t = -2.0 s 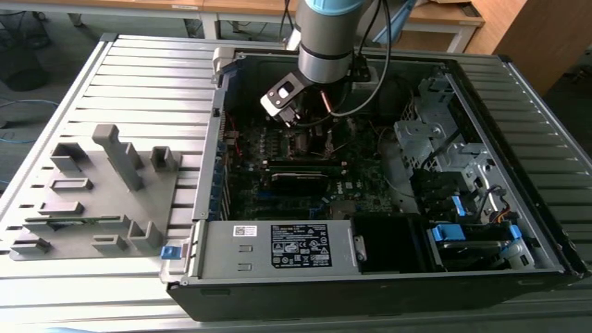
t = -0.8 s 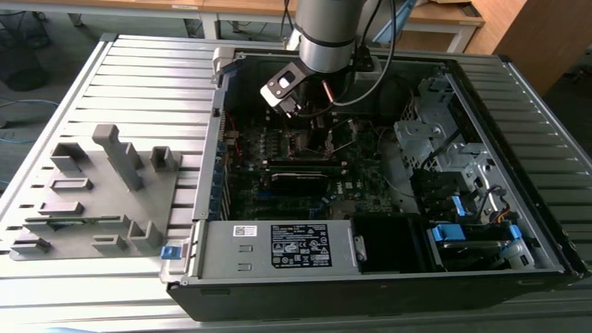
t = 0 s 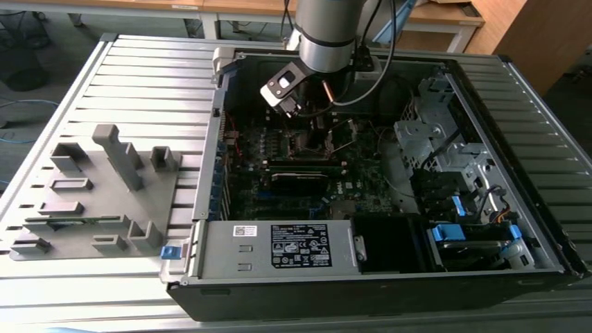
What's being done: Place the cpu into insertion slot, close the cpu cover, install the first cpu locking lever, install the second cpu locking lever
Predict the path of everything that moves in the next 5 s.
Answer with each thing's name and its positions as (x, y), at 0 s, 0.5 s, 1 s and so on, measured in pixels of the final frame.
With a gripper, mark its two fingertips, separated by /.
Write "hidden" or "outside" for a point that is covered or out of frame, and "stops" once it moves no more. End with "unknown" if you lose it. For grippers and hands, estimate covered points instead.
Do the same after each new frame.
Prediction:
gripper: (314, 148)/(312, 126) (313, 145)/(312, 130) (313, 141)/(312, 135) (312, 138)/(312, 138) stops

